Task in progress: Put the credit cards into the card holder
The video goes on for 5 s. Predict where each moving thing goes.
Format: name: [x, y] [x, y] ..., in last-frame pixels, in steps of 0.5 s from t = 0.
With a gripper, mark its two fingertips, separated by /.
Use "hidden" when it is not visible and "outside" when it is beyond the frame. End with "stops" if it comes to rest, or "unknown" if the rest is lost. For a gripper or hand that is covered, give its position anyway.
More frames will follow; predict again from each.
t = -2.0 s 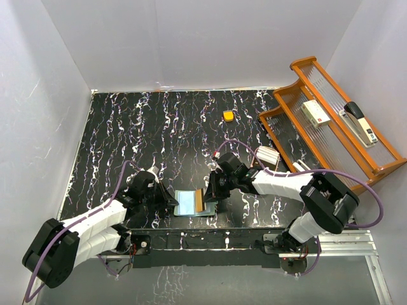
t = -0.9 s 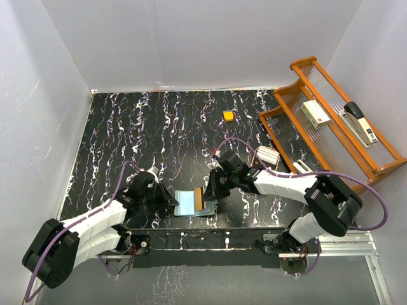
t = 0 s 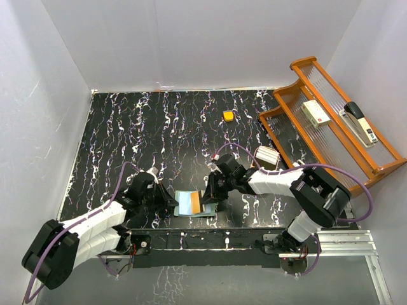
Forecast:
orange credit card with black stripe: [197, 202] [199, 203] [198, 203] [199, 203] [197, 203] [195, 203] [195, 203] [191, 204] [188, 205] stops
robot's right gripper: [201, 202]/[203, 202] [204, 203]/[205, 203] [203, 204]/[204, 204] [204, 203]/[205, 204] [201, 204]/[202, 205] [201, 201]/[207, 202] [200, 201]/[206, 203] [194, 205]/[198, 206] [190, 205]/[195, 206] [196, 199]/[202, 198] [222, 167]/[230, 165]

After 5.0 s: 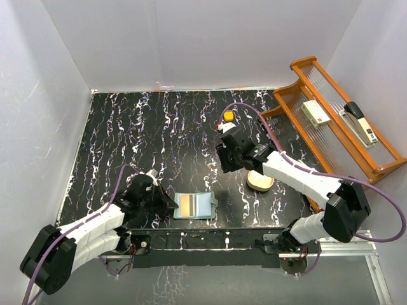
black credit card: hidden hidden hidden hidden hidden hidden hidden hidden [237, 156] [209, 172] [196, 181]
robot's left gripper: [177, 206]/[177, 206] [179, 206]/[179, 205] [179, 206]/[180, 206] [178, 207]/[179, 207] [178, 207]/[178, 207] [177, 208]/[178, 207] [177, 208]/[177, 207] [176, 209]/[177, 208] [172, 206]/[178, 202] [172, 189]/[182, 182] [183, 177]/[189, 172]
robot's right gripper: [223, 167]/[230, 165] [250, 158]/[261, 151] [259, 160]/[268, 152] [263, 160]/[271, 152] [265, 157]/[272, 150] [266, 156]/[270, 151] [266, 156]/[268, 154] [260, 152]/[261, 151] [236, 150]/[238, 150] [210, 172]/[210, 172] [200, 176]/[201, 176]

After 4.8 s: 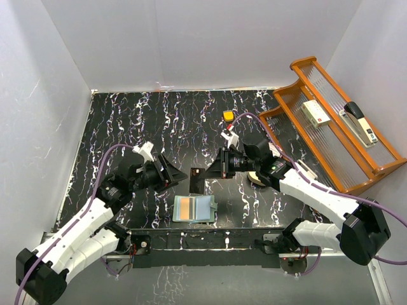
black credit card: [197, 180] [194, 181] [192, 184] [189, 188] [186, 195] [187, 202] [188, 207] [189, 210] stops
robot's left gripper: [178, 182]/[187, 176] [188, 174]/[190, 171] [189, 172]/[190, 172] [185, 177]/[185, 177] [181, 187]/[182, 186] [184, 190]/[184, 189] [185, 197]/[186, 197] [187, 198]/[187, 198] stops
robot's right gripper: [202, 175]/[202, 175] [199, 175]/[199, 175] [199, 178]/[201, 179] [203, 180]/[208, 180] [206, 192]/[212, 193] [204, 197]/[209, 196] [208, 201]/[212, 200] [212, 203]/[214, 202] stops

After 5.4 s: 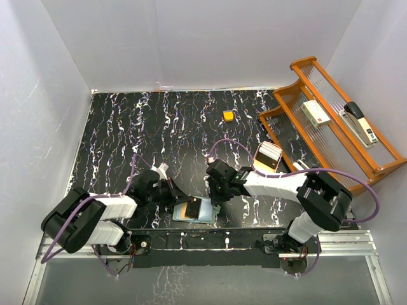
robot's left gripper: [190, 198]/[190, 198] [191, 198]/[191, 198] [191, 198]/[192, 198] [189, 198]/[195, 195] [184, 200]/[193, 195] [183, 203]/[192, 197] [183, 204]/[192, 198] [184, 207]/[192, 199] [181, 208]/[191, 200] [181, 210]/[191, 202] [185, 211]/[194, 202]
robot's right gripper: [212, 203]/[214, 202] [212, 202]/[214, 202] [210, 198]/[217, 197] [214, 204]/[221, 204] [214, 206]/[218, 206] [213, 206]/[217, 206] [212, 206]/[215, 206] [211, 206]/[214, 206] [214, 207]/[219, 207] [208, 208]/[213, 208] [206, 211]/[211, 211]

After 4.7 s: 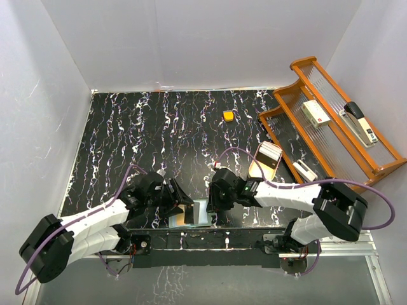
black credit card: [191, 213] [195, 213] [197, 213] [198, 213] [199, 213] [201, 213] stops
robot's left gripper: [183, 211]/[193, 202] [188, 212]/[197, 203] [188, 211]/[198, 202] [188, 210]/[199, 202] [191, 210]/[202, 201] [190, 207]/[202, 198] [175, 197]/[188, 188] [175, 206]/[186, 197] [177, 208]/[187, 198] stops
robot's right gripper: [207, 210]/[212, 210] [206, 211]/[210, 211] [207, 211]/[210, 211] [207, 211]/[211, 211] [207, 211]/[210, 211] [209, 210]/[213, 210] [203, 204]/[208, 204] [196, 209]/[199, 209] [192, 213]/[195, 213] stops

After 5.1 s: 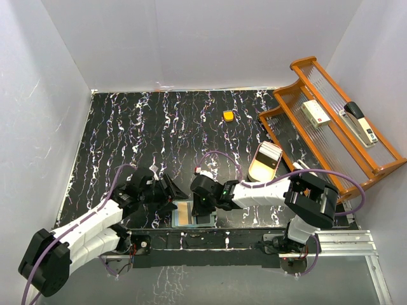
orange credit card with black stripe: [185, 214] [185, 214] [185, 214] [185, 214] [185, 214] [186, 213] [187, 212] [189, 209] [194, 208] hidden hidden
robot's left gripper: [177, 206]/[187, 197] [174, 209]/[185, 199] [177, 206]/[188, 196] [175, 208]/[186, 199] [176, 208]/[188, 198] [178, 207]/[189, 198] [181, 206]/[191, 195] [186, 203]/[193, 191] [188, 207]/[197, 195] [196, 205]/[206, 194] [199, 206]/[209, 195]
robot's right gripper: [193, 213]/[194, 213] [193, 213]/[194, 213] [193, 214]/[194, 213] [193, 214]/[194, 213] [193, 214]/[194, 214] [193, 214]/[194, 214] [192, 213]/[193, 213] [191, 208]/[193, 208] [202, 203]/[208, 202] [215, 193]/[222, 192] [223, 177]/[234, 176]

